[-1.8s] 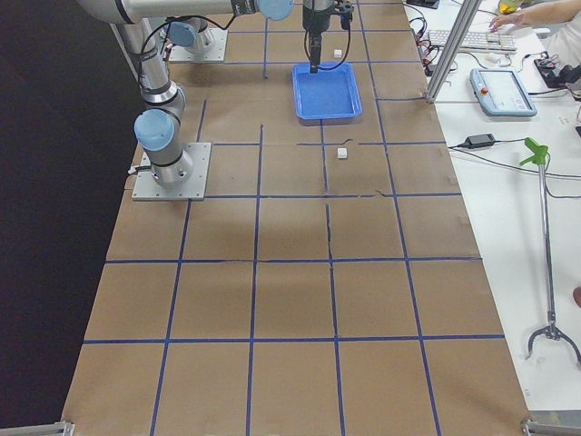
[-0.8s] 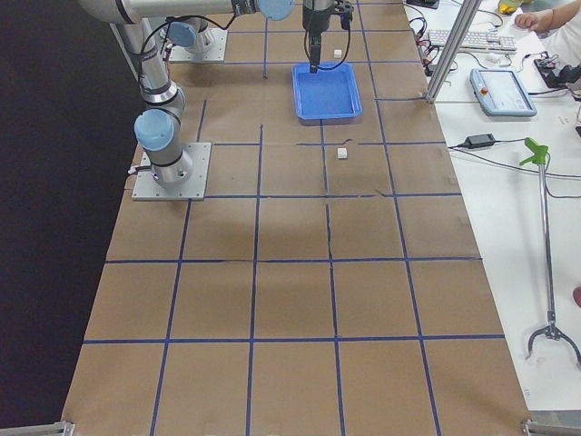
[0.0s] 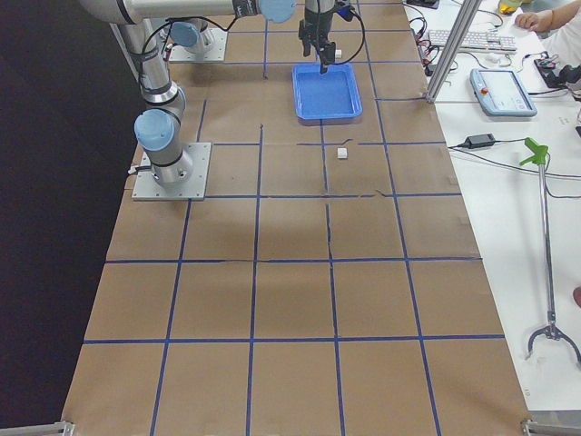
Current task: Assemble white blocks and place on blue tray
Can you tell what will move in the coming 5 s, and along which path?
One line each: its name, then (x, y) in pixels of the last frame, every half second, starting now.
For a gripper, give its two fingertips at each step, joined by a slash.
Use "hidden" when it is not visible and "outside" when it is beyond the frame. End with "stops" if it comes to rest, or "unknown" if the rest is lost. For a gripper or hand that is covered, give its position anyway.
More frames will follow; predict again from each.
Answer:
robot's left gripper: outside outside outside outside/(332, 6) (341, 22)/(342, 33) (343, 41)/(342, 52) (340, 45)/(338, 56) (338, 47)/(337, 56) (340, 47)/(340, 52) (341, 43)/(339, 47) (338, 57)/(333, 61)
robot's right gripper: (308, 57)/(323, 73) (309, 73)/(335, 82) (320, 91)/(348, 91) (330, 108)/(356, 107) (336, 130)/(361, 130) (336, 147)/(360, 147) (329, 154)/(352, 154) (328, 154)/(351, 153) (330, 154)/(350, 153) (335, 152)/(348, 152) (341, 150)/(350, 149)

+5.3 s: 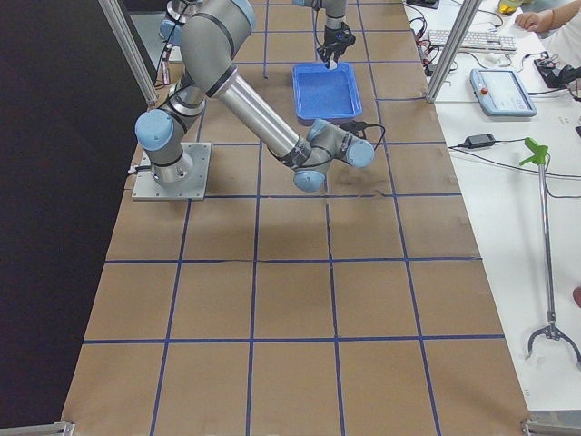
small white block: (332, 64) (322, 77) hidden hidden hidden hidden hidden hidden hidden hidden hidden
robot's left gripper: (333, 66)/(326, 68) (324, 79)/(316, 79) (324, 82)/(316, 82) (324, 89)/(316, 89) (333, 80)/(313, 81) (326, 54)/(305, 55) (322, 22)/(302, 28) (318, 4)/(306, 15) outside/(307, 3) outside outside
robot's right gripper: (346, 147)/(355, 146) (343, 127)/(352, 126) (334, 113)/(343, 112) (329, 110)/(338, 109) (326, 106)/(335, 105) (326, 96)/(335, 94) (327, 91)/(335, 90) (324, 92)/(331, 91) (320, 94)/(328, 93) stops

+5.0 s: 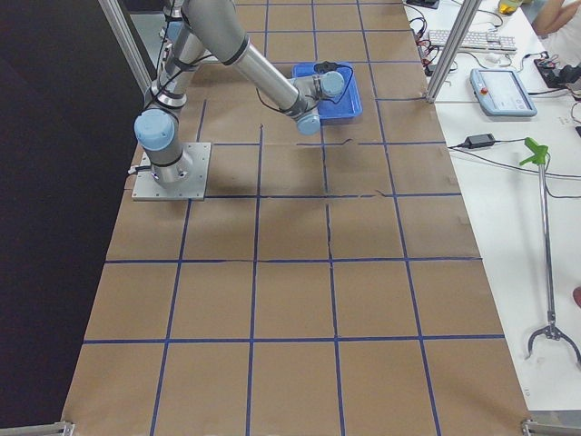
robot's right gripper: (318, 93)/(325, 93) (316, 93)/(324, 93) (316, 93)/(324, 93) (317, 93)/(324, 92) (317, 93)/(325, 93) (317, 93)/(325, 93) (316, 92)/(326, 92) (316, 91)/(331, 90) (324, 87)/(345, 88) (325, 83)/(347, 87) (326, 82)/(348, 89)

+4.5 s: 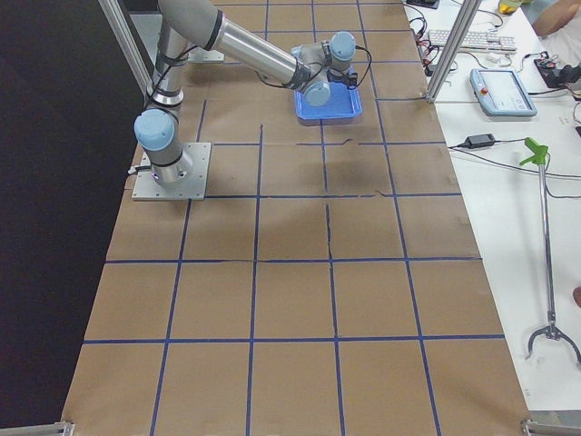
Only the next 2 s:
robot's right gripper: (325, 83)/(347, 87) (326, 82)/(348, 89) (328, 73)/(343, 88) (318, 60)/(321, 77) (311, 52)/(310, 69)

